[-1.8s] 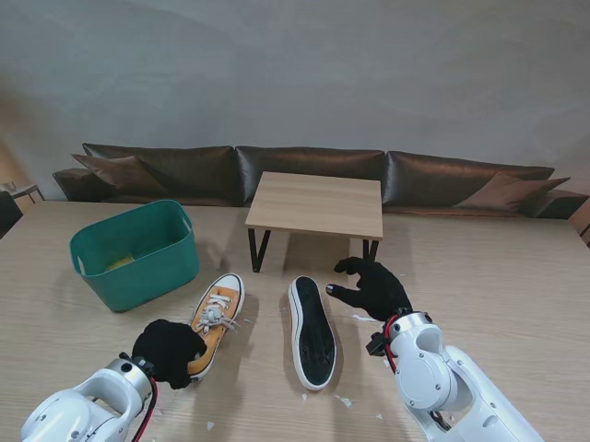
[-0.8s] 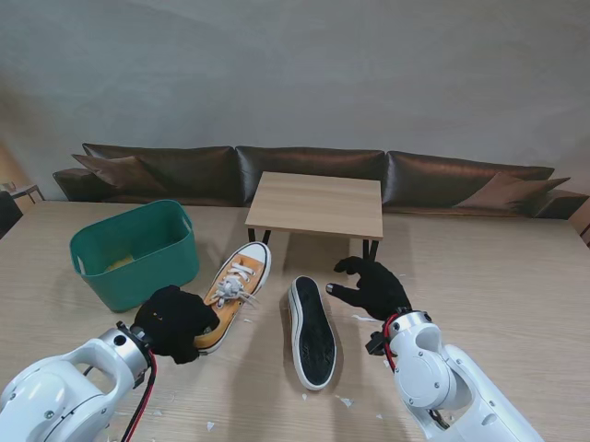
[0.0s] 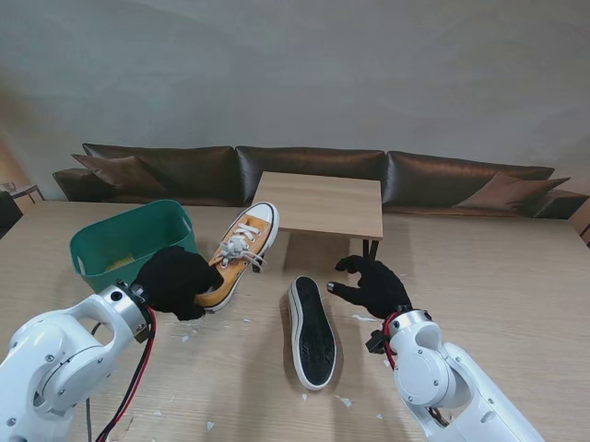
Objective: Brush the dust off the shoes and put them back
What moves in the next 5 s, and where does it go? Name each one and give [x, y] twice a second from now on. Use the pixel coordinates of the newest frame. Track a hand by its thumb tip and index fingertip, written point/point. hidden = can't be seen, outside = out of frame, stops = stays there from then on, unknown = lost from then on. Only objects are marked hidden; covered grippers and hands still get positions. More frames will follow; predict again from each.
orange canvas sneaker: [238, 257] [248, 234] [257, 220] [265, 207] [274, 198] [280, 197] stops
left black-gloved robot hand: [205, 313]/[220, 284] [221, 284]/[232, 255] [233, 265]/[243, 235] [245, 247]/[253, 216] [254, 234]/[264, 204] [260, 232]/[272, 205] [259, 231]/[272, 205] [257, 230]/[273, 204] [255, 231]/[274, 203] [257, 236]/[272, 202] [277, 286]/[287, 264]

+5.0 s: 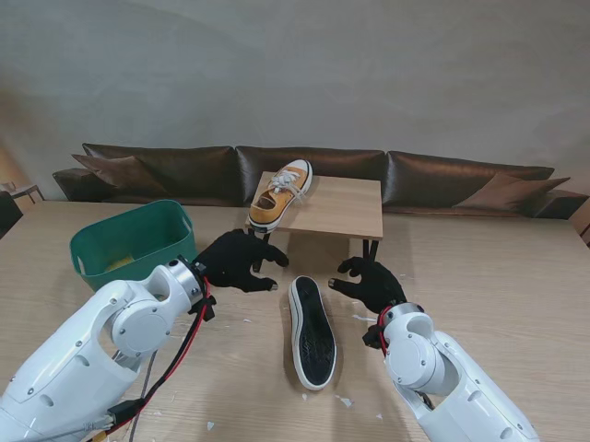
orange canvas sneaker: [312, 333] [312, 333] [312, 333] [312, 333] [315, 332] [317, 330] [322, 326] [326, 330] [324, 331] [315, 319] [311, 307]
left black-gloved robot hand: [277, 286]/[287, 264] [281, 295]/[295, 272] [286, 304]/[303, 279] [290, 303]/[317, 278] [294, 304]/[320, 284] [296, 306]/[320, 288] [296, 310]/[315, 291] [294, 319]/[310, 294] [288, 322]/[300, 293] [277, 317]/[283, 287] [273, 312]/[273, 281]
right black-gloved robot hand: [329, 283]/[338, 270] [335, 281]/[345, 269] [341, 279]/[351, 269] [344, 278]/[354, 268] [346, 278]/[355, 268] [346, 278]/[356, 269] [346, 278]/[356, 269] [347, 277]/[356, 269] [349, 275]/[359, 267] [357, 277]/[366, 269] [364, 286]/[370, 276]

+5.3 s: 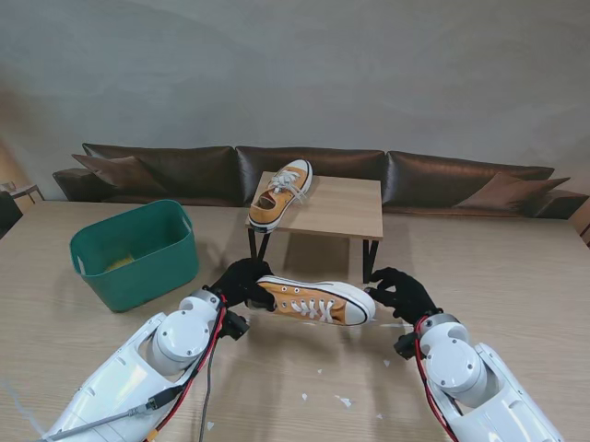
orange canvas sneaker: [312, 300] [310, 296] [310, 287] [318, 284] [327, 288] [333, 293] [328, 292] [323, 292] [318, 298] [297, 323] [282, 338]
left black-gloved robot hand: [274, 308]/[273, 277] [271, 307]/[269, 276] [272, 304]/[266, 274] [281, 302]/[274, 272] [289, 307]/[284, 276] [295, 316]/[293, 285] [290, 319]/[291, 291] [286, 322]/[288, 297] [278, 319]/[279, 300] [265, 313]/[263, 293] [261, 312]/[258, 296]
right black-gloved robot hand: [366, 290]/[372, 278] [371, 293]/[375, 273] [368, 307]/[369, 276] [356, 314]/[367, 292] [344, 309]/[364, 290] [340, 304]/[364, 288] [332, 293]/[359, 281] [326, 285]/[353, 275] [322, 288]/[347, 277] [300, 307]/[323, 290] [280, 317]/[303, 299]

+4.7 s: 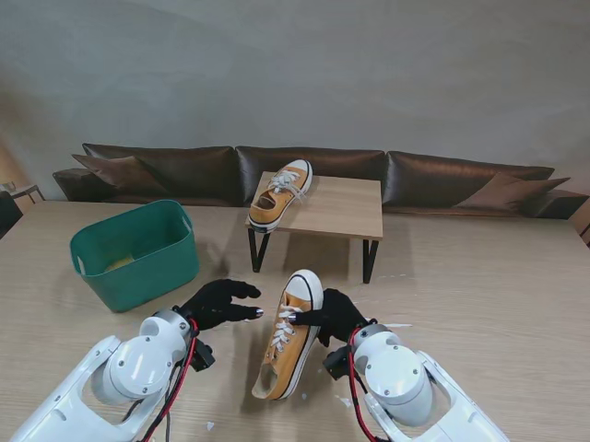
orange canvas sneaker: [289, 336] [278, 340] [275, 357] [281, 355] [288, 352] [294, 352] [305, 351] stops
right black-gloved robot hand: [289, 318]/[312, 298] [273, 317]/[296, 299] [266, 324]/[289, 310] [274, 321]/[295, 306] [281, 317]/[301, 301] [289, 318]/[309, 299] [295, 317]/[316, 296] [296, 298]/[317, 286] [307, 300]/[316, 280] [323, 334]/[321, 304] [335, 372]/[327, 340]

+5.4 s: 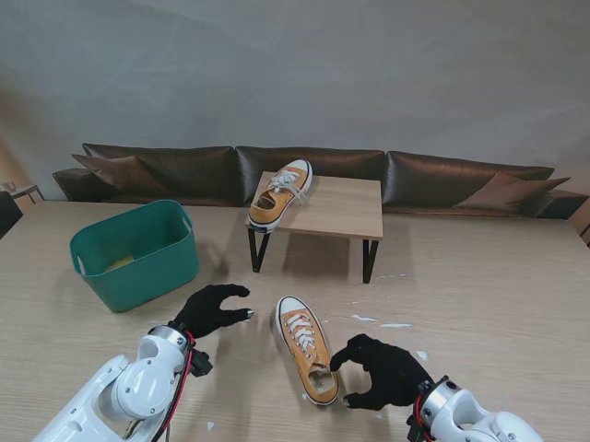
orange canvas sneaker: [307, 350] [307, 350] [307, 349] [307, 347] [306, 343] [308, 343] [308, 342] [308, 340] [310, 335] [313, 327] [316, 315]
left black-gloved robot hand: [253, 312]/[249, 294] [249, 314]/[245, 295] [248, 313]/[243, 295] [247, 313]/[242, 295] [246, 313]/[241, 296] [245, 313]/[239, 297] [244, 314]/[237, 298] [242, 314]/[236, 299] [241, 316]/[234, 300] stops
right black-gloved robot hand: [344, 401]/[332, 367] [335, 414]/[322, 380] [331, 408]/[320, 379] [326, 406]/[319, 376] [319, 405]/[319, 372] [325, 397]/[325, 368] [327, 392]/[325, 361] [326, 387]/[321, 353] [323, 379]/[318, 346] [323, 368]/[320, 335] [324, 357]/[324, 322]

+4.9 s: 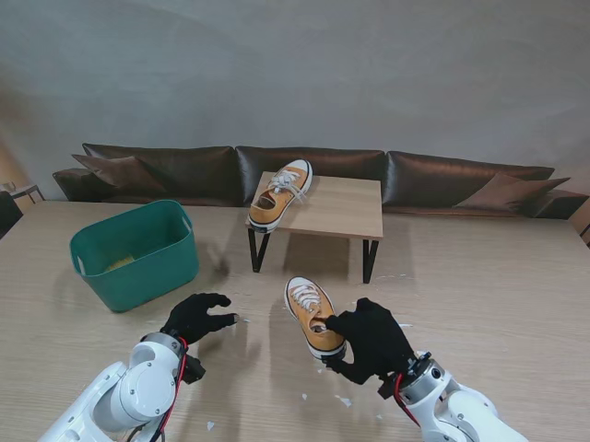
orange canvas sneaker: [315, 319] [320, 301] [322, 269] [324, 238] [325, 215] [327, 207] [330, 202] stops
right black-gloved robot hand: [324, 360]/[323, 325] [328, 343]/[330, 308] [325, 309]/[329, 272] [320, 273]/[325, 237] [312, 245]/[316, 213] [312, 237]/[315, 206] [314, 233]/[316, 203] [317, 229]/[317, 200] [319, 227]/[324, 190] [321, 228]/[328, 185] [322, 223]/[333, 187]

